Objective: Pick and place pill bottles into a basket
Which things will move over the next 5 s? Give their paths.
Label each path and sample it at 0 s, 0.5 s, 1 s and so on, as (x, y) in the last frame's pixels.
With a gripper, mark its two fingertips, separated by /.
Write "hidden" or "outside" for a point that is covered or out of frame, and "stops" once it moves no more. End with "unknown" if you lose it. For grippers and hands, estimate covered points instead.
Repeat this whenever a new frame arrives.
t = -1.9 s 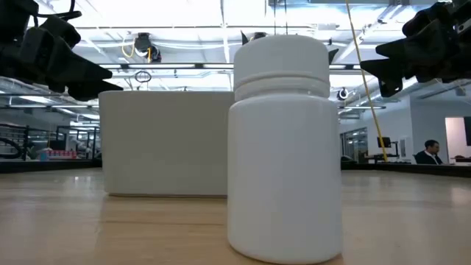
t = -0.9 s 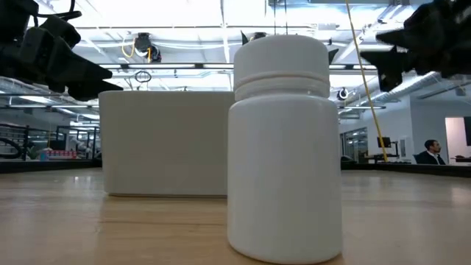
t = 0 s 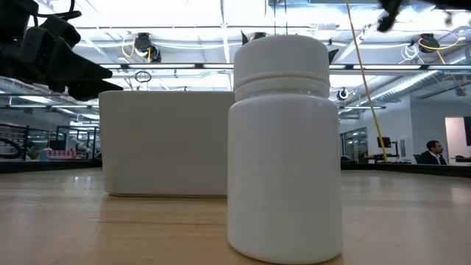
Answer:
robot's right gripper: outside outside (294, 49)/(306, 58) (296, 106)/(314, 110) (305, 134)/(322, 135) (300, 145)/(317, 145) (299, 149)/(315, 149) (301, 149)/(312, 149) (306, 149)/(314, 149) (307, 119)/(315, 120) (301, 62)/(308, 68)

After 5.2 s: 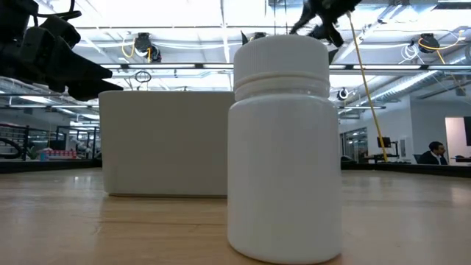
robot's right gripper: (290, 36)/(296, 45) outside outside outside outside/(274, 7) (275, 66)/(267, 77) (265, 100)/(258, 105) (273, 106)/(265, 111) (275, 121)/(266, 124) (272, 122)/(262, 125) (276, 106)/(261, 114)

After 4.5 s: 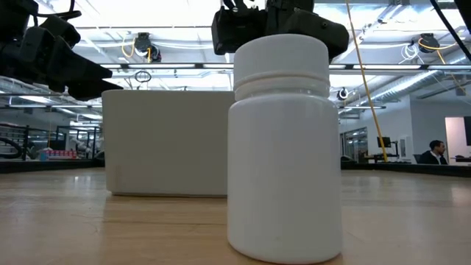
robot's right gripper: (272, 122)/(262, 125) (276, 106)/(261, 114) (283, 21)/(265, 44) outside/(251, 22) outside outside outside outside outside outside outside

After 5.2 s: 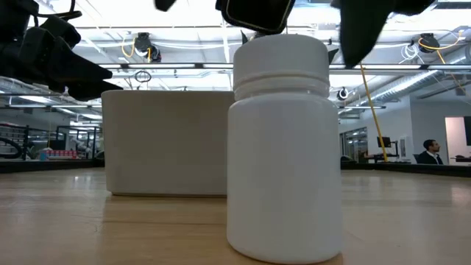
white pill bottle: (285, 149) (279, 149) (255, 148) (234, 117) (196, 0) (205, 12) (235, 27) (262, 63) (284, 96) (293, 113) hidden
robot's right gripper: outside (208, 17)/(351, 57) (214, 41)/(306, 68) (209, 7)/(274, 32) outside outside/(224, 8) (233, 7)/(254, 22) (256, 31)/(281, 45) (274, 79)/(297, 87) (282, 100)/(304, 106) (271, 112)/(295, 119)

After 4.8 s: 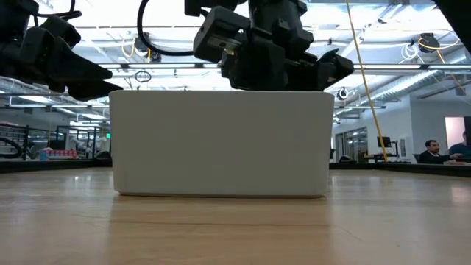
robot's left gripper: (125, 91)/(113, 77) (125, 91)/(113, 77) (125, 91)/(113, 77) (125, 92)/(113, 77) (125, 92)/(113, 77) (125, 91)/(113, 77) (125, 91)/(113, 77) (125, 91)/(113, 77) (125, 89)/(116, 82) (127, 41)/outside outside
robot's right gripper: (284, 113)/(307, 118) (261, 110)/(296, 120) (258, 87)/(290, 100) (233, 27)/(237, 30) outside outside (369, 13)/(369, 13) (386, 30)/(386, 30) (390, 51)/(390, 51) stops

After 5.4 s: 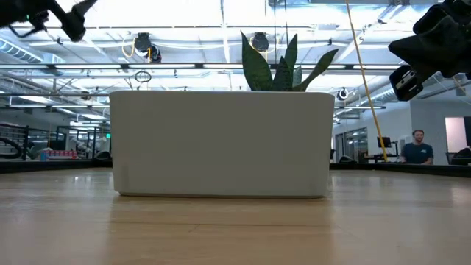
robot's left gripper: outside outside (156, 36)/(170, 6) (167, 82)/(182, 69) (168, 104)/(180, 95) (170, 118)/(180, 110) (165, 137)/(175, 130) (168, 142)/(180, 134) (170, 142)/(181, 134) (172, 140)/(178, 136) (170, 138)/(175, 134)

